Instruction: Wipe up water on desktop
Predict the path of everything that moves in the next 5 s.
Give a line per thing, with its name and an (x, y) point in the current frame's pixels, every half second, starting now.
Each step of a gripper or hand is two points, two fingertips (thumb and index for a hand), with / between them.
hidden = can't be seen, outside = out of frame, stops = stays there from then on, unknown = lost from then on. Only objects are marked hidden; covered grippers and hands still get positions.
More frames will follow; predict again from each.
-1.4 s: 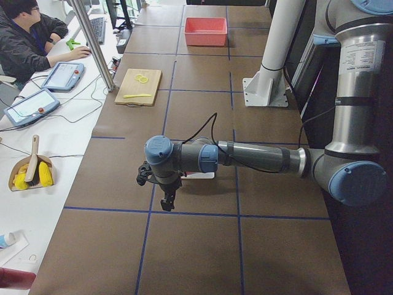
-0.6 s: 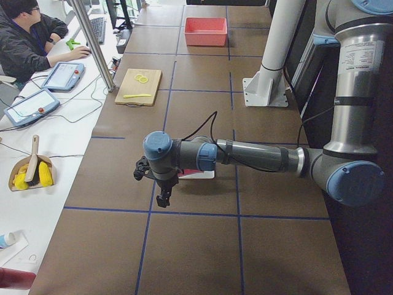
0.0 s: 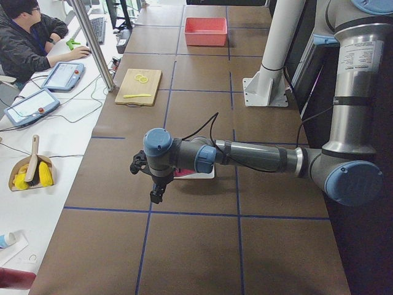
pink cloth: (184, 163) (184, 163) (184, 163) (184, 163) (184, 163) (184, 163) (184, 161) (185, 154) (185, 136) (186, 111) (187, 87)
robot's left gripper: (160, 201)/(171, 182) (159, 198)/(168, 179) (163, 184)/(168, 165) (173, 171)/(176, 153) (177, 166)/(180, 150) (180, 160)/(181, 155) (181, 158)/(181, 157) (182, 150)/(182, 149) (184, 131)/(184, 130) (178, 103)/(178, 102) (184, 76)/(184, 75)
robot's right gripper: (202, 3)/outside (201, 2)/outside (201, 2)/outside (201, 3)/outside (201, 3)/outside (201, 3)/outside (201, 3)/outside (201, 3)/outside (197, 3)/outside (187, 9)/(181, 5) (184, 20)/(176, 17)

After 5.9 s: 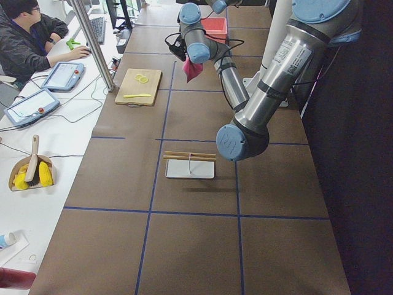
pink cloth: (192, 68) (193, 65) (195, 63) (196, 62) (198, 62) (198, 61) (198, 60) (198, 60) (197, 60) hidden hidden
human hand on the right: (84, 48)/(91, 50) (84, 48)/(91, 50) (84, 48)/(91, 50) (84, 48)/(91, 50) (84, 48)/(91, 50) (84, 48)/(91, 50) (84, 48)/(91, 50) (84, 48)/(91, 50) (81, 46)/(88, 48) (54, 29)/(59, 29) (53, 33)/(58, 32)
human hand on the left: (53, 42)/(58, 43) (53, 42)/(58, 43) (53, 42)/(58, 43) (53, 42)/(58, 43) (53, 42)/(58, 43) (53, 42)/(58, 43) (53, 42)/(58, 43) (53, 42)/(58, 43) (53, 42)/(57, 44) (52, 47)/(51, 52) (52, 47)/(51, 52)
robot's left gripper: (192, 57)/(191, 56) (193, 53)/(192, 52) (192, 52)/(192, 51) (195, 52)/(194, 52) (197, 52)/(196, 52) (197, 50)/(196, 49) (197, 49)/(196, 49) (200, 50)/(194, 46) (199, 54)/(187, 42) (194, 74)/(185, 60) (189, 102)/(185, 87)
robot's right gripper: (195, 40)/(183, 36) (202, 47)/(189, 44) (206, 48)/(193, 45) (209, 49)/(195, 46) (208, 49)/(195, 45) (207, 49)/(195, 46) (203, 51)/(199, 49) (202, 49)/(201, 49) (201, 50)/(201, 50) (201, 54)/(200, 54) (204, 55)/(203, 55)

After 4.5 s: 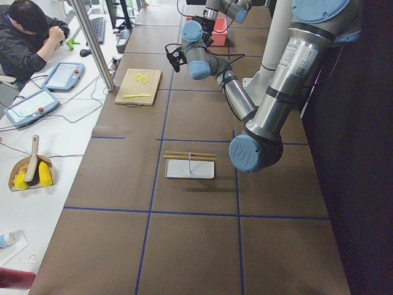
pink cloth: hidden hidden hidden (203, 62) (203, 69) (202, 71) (202, 72) (200, 68) (198, 64) (201, 70) (201, 73)
human hand on the right: (53, 28)/(58, 28) (53, 33)/(58, 32) (52, 37)/(57, 36) stops
robot's left gripper: (194, 74)/(185, 60) (188, 103)/(184, 88) (178, 132)/(183, 117) (171, 170)/(181, 153) (170, 188)/(181, 170) (172, 188)/(183, 170) stops
robot's right gripper: (201, 54)/(200, 54) (204, 55)/(204, 55) (205, 54)/(205, 54) (206, 55)/(206, 55) (205, 64)/(205, 63) (204, 68)/(204, 67) (202, 64)/(201, 64) (199, 59)/(199, 58) (199, 59)/(199, 58) (203, 66)/(203, 66) (205, 73)/(205, 73)

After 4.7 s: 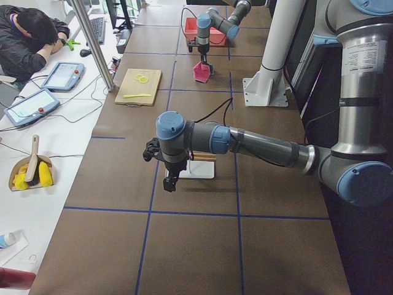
pink cloth: (202, 72) (201, 74) (199, 75) (187, 57) (185, 40) (193, 27) (200, 15) (200, 24) (200, 32) stops
robot's left gripper: (173, 189)/(184, 171) (174, 190)/(184, 171) (177, 192)/(186, 173) (187, 209)/(191, 187) stops
robot's right gripper: (204, 69)/(204, 69) (205, 74)/(205, 73) (200, 69)/(200, 69) (187, 52)/(187, 52) (181, 27)/(181, 27) (190, 11)/(190, 11) (201, 9)/(201, 9) (202, 10)/(200, 6) (203, 10)/(200, 4) (204, 3)/outside outside

